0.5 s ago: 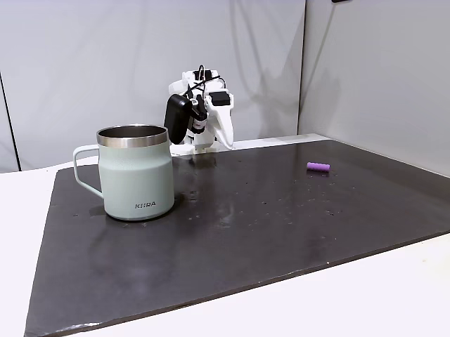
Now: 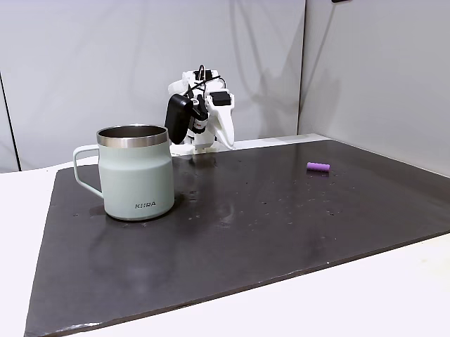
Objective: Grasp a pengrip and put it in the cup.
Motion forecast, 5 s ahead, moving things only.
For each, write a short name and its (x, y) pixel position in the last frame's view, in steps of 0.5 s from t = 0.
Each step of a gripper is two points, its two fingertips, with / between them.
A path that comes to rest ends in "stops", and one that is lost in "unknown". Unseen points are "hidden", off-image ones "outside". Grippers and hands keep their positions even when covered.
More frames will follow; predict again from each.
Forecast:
white robot gripper: (231, 149)/(233, 147) (237, 145)/(239, 143) (243, 141)/(245, 138) (271, 155)/(274, 152) (292, 176)/(296, 173) (315, 163)/(318, 160) (317, 159)/(323, 155) (314, 157)/(324, 152) (314, 161)/(322, 156) (314, 166)/(319, 162) (308, 164)/(313, 160)

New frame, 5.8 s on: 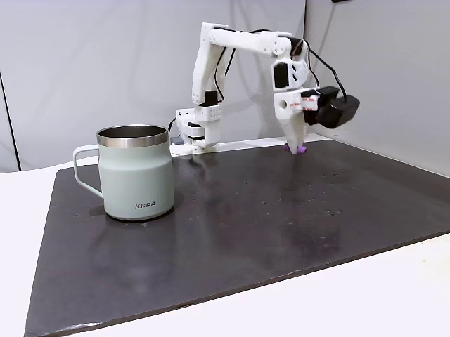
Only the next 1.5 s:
purple pen grip: (295, 148) (227, 82) (143, 60) (113, 86)
white robot gripper: (294, 154)/(299, 149) (224, 86)/(233, 79) (138, 64)/(149, 61) (108, 89)/(119, 87)

